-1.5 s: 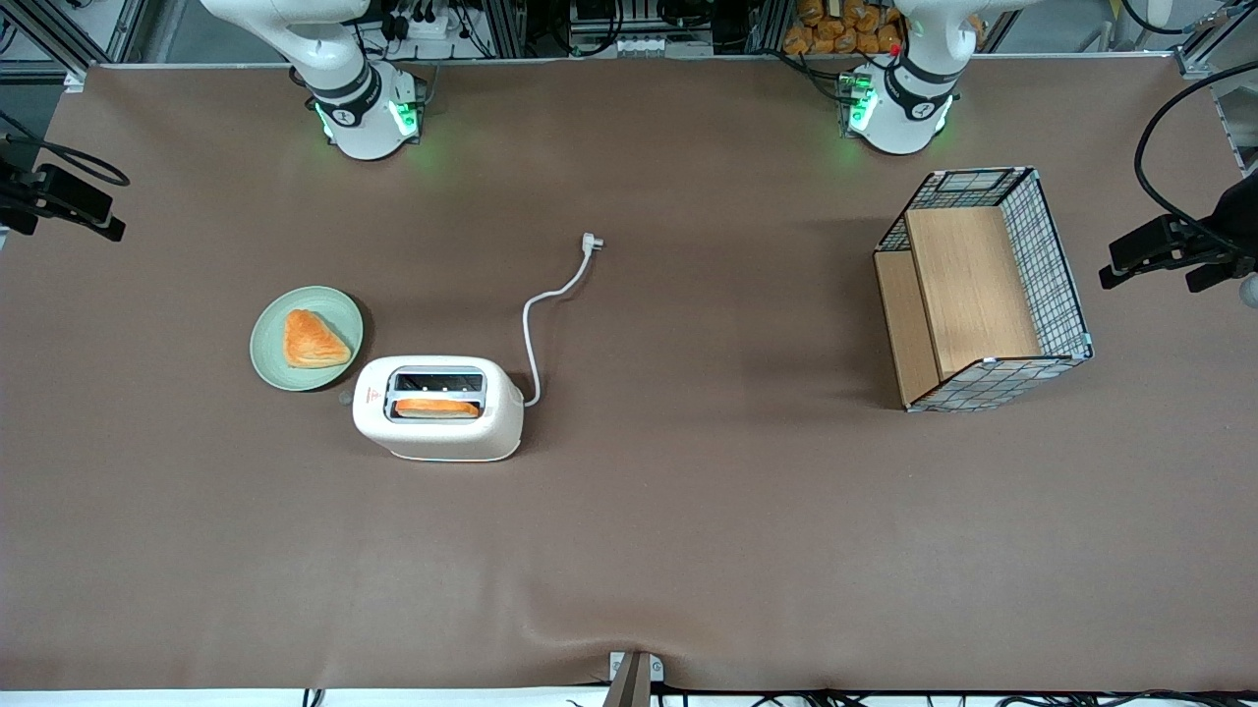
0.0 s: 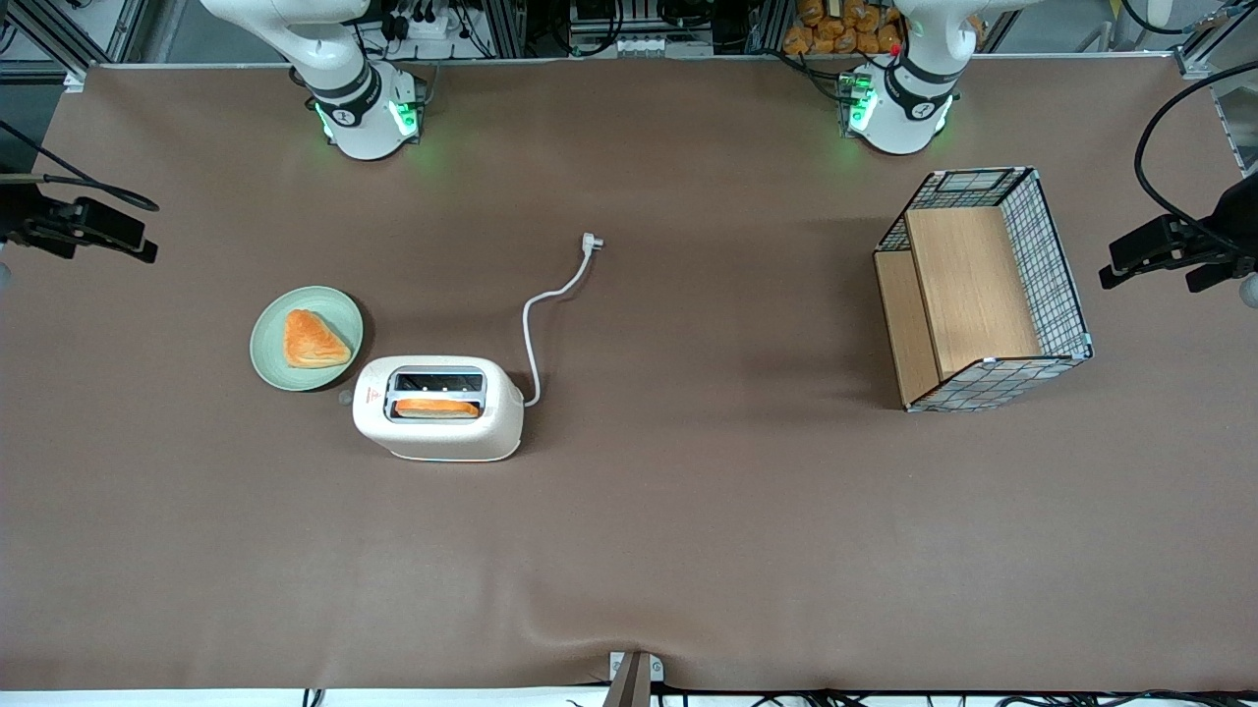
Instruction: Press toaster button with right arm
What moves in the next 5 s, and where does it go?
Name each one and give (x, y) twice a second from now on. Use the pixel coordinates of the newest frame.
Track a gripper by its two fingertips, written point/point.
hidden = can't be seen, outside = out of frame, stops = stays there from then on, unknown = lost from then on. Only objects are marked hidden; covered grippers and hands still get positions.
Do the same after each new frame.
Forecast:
gripper: (81, 252)/(155, 255) (123, 279)/(189, 282) (190, 302)/(245, 304) (263, 345)/(283, 346) (307, 368)/(308, 368) (339, 377)/(339, 377) (351, 388)/(351, 388) (350, 391)/(351, 391) (351, 395)/(352, 395) (358, 398)/(358, 398) (361, 400)/(361, 400)

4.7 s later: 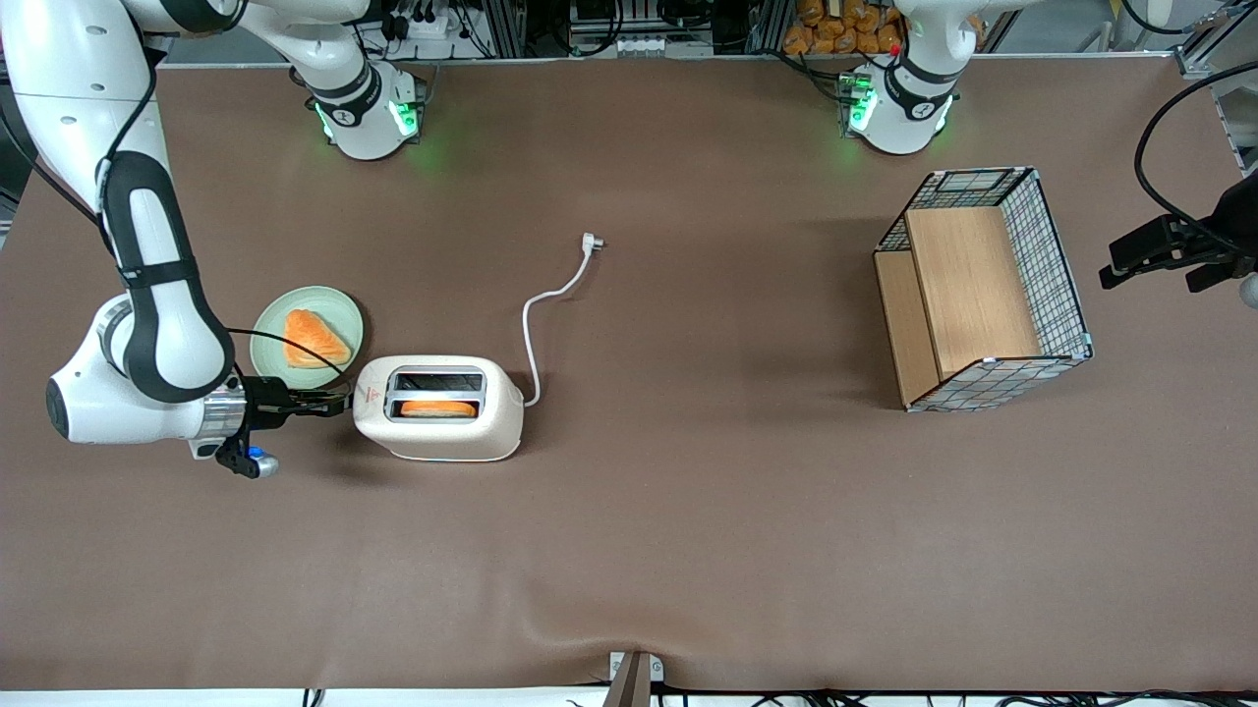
gripper: (360, 399)/(361, 399) (361, 400)/(362, 401) (356, 405)/(357, 405) (290, 402)/(311, 402) (183, 381)/(239, 376) (137, 328)/(204, 319) (99, 286)/(171, 277) (55, 248)/(130, 250) (45, 231)/(123, 234) stops

